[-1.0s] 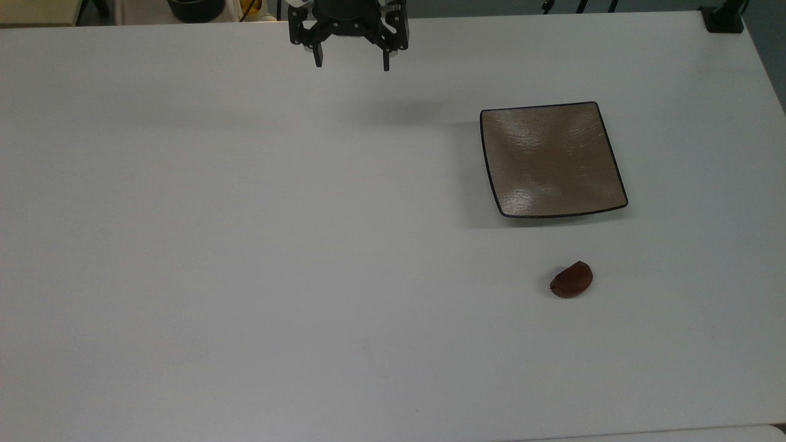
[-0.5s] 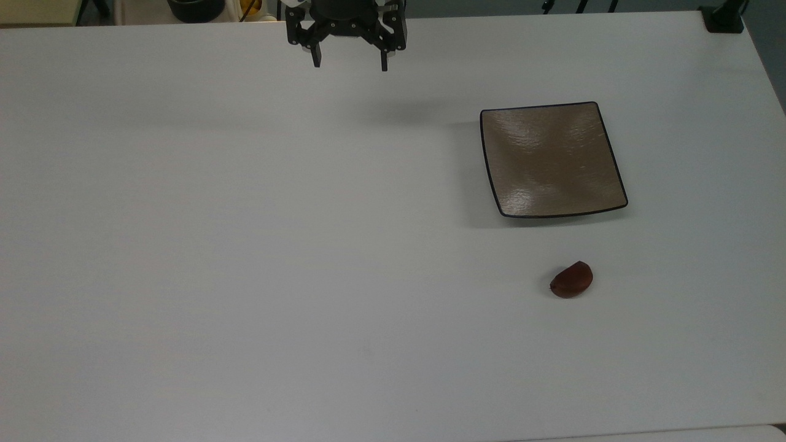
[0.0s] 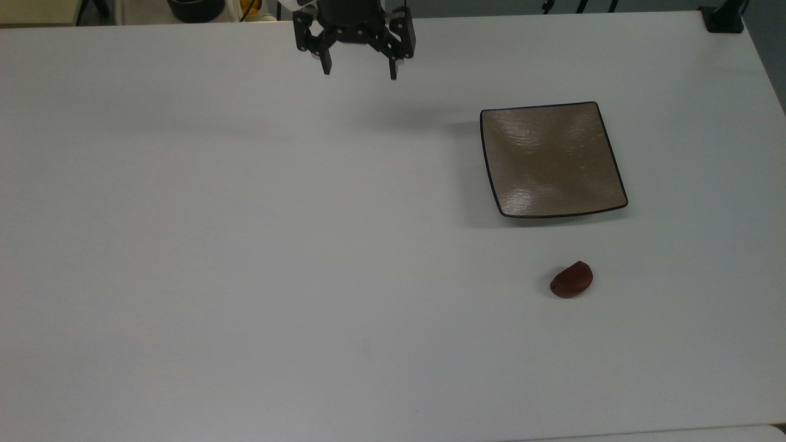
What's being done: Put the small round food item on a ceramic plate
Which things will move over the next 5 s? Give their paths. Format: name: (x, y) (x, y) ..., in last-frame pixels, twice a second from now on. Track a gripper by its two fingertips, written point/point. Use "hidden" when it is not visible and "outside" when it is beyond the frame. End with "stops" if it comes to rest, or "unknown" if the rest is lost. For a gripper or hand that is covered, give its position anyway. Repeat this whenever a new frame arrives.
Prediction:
small reddish-brown food item: (571, 280) (571, 280) (571, 280) (571, 280) (571, 280) (571, 280) (571, 281) (570, 283) (574, 279) (575, 244) (562, 190)
gripper: (330, 70)/(390, 75) (399, 120)/(457, 135) (472, 175)/(527, 192) (536, 215)/(585, 236) (552, 246)/(598, 270) (550, 264)/(596, 286) (555, 269)/(598, 286) (570, 281)/(578, 284) (574, 284)/(580, 286) (574, 241)/(580, 242) (560, 181)/(568, 183)

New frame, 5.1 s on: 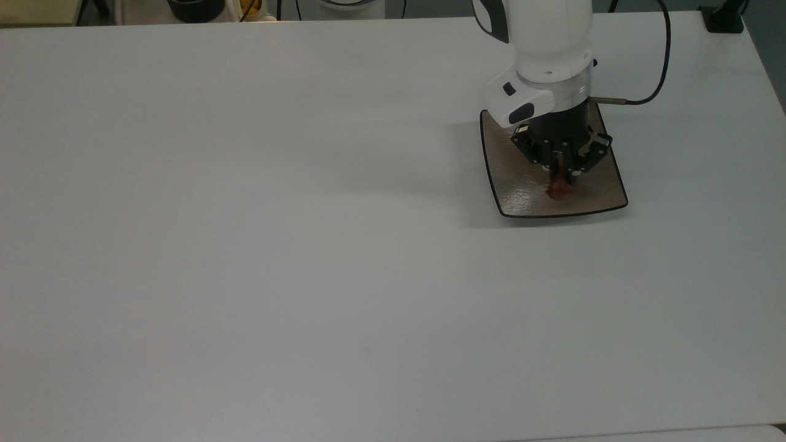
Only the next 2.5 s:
small reddish-brown food item: (560, 183) (576, 199) (553, 165) (553, 160) (550, 154) (549, 152)
gripper: (556, 180)/(570, 182) (535, 169)/(591, 179) (535, 169)/(592, 179) (510, 121)/(568, 114) (417, 74)/(477, 70) (335, 51)/(397, 56)

